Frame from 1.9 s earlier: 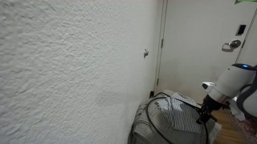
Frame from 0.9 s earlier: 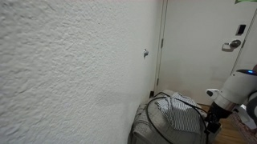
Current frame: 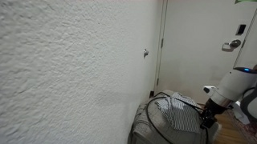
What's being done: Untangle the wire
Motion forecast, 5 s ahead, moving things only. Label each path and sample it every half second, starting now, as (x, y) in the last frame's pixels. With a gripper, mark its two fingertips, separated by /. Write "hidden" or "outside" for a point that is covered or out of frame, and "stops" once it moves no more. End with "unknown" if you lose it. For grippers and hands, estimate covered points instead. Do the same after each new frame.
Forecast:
black coiled power cable: (178, 118) (179, 118) (179, 118) (180, 118) (181, 115) (182, 112) (184, 108) (185, 109) (184, 110) (184, 114) (184, 114)
gripper: (202, 116)/(202, 127) (201, 115)/(201, 125) (201, 118)/(200, 123) (199, 117)/(199, 118) (198, 109)/(198, 110) (199, 98)/(199, 99) (202, 93)/(202, 94) (203, 94)/(203, 95) (200, 96)/(200, 97) (199, 107)/(199, 108) (199, 107)/(199, 107)

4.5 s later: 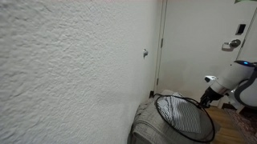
gripper: (199, 107)/(199, 108) (199, 107)/(199, 108) (196, 102)/(196, 103) (194, 96)/(194, 97) (195, 97)/(195, 98) (194, 98)/(194, 102) (195, 96)/(195, 104) (193, 100)/(197, 107) (193, 102)/(198, 108) (194, 95)/(198, 101) (196, 98)/(200, 104)

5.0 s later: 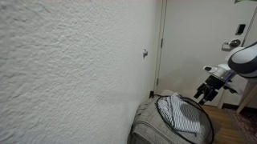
gripper: (196, 98)/(200, 104) (196, 102)/(201, 108) (194, 102)/(199, 108) (194, 103)/(199, 110) (194, 104)/(199, 110) (194, 105)/(198, 111) (193, 105)/(197, 112) (192, 106)/(196, 113) (191, 107)/(196, 114) (192, 108)/(196, 115) (194, 107)/(198, 114)

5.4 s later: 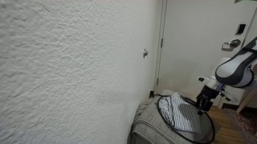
black coiled power cable: (185, 115) (185, 115) (186, 116) (186, 116) (186, 117) (186, 116) (186, 113) (185, 109) (186, 106) (186, 102) (186, 100)
gripper: (196, 107)/(200, 114) (197, 109)/(201, 116) (196, 110)/(200, 118) (196, 111)/(199, 117) (196, 112)/(197, 114) (197, 111)/(197, 112) (196, 102)/(196, 102) (196, 96)/(196, 97) (199, 91)/(199, 92) (199, 87)/(199, 87) (192, 83)/(193, 83)

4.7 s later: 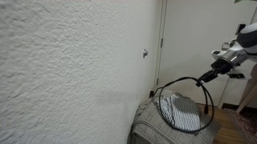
black coiled power cable: (186, 101) (185, 100) (184, 98) (184, 97) (184, 98) (184, 99) (183, 99) (182, 102) (181, 102) (180, 101) (178, 102)
gripper: (197, 86)/(197, 86) (192, 83)/(192, 83) (191, 84)/(192, 84) (193, 80)/(194, 80) (194, 80)/(194, 80) (195, 82)/(196, 82) (194, 82)/(194, 82) (189, 86)/(189, 86) (187, 85)/(187, 85) (185, 83)/(185, 83) (180, 87)/(180, 86)

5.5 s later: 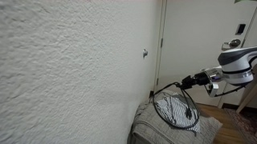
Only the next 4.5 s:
gripper: (177, 88)/(177, 87) (177, 92)/(176, 89) (180, 93)/(178, 93) (186, 85)/(182, 86) (198, 74)/(191, 78) (216, 87)/(211, 95) (210, 97)/(210, 107) (198, 97)/(198, 107) (194, 102)/(195, 111) (191, 103)/(193, 112)

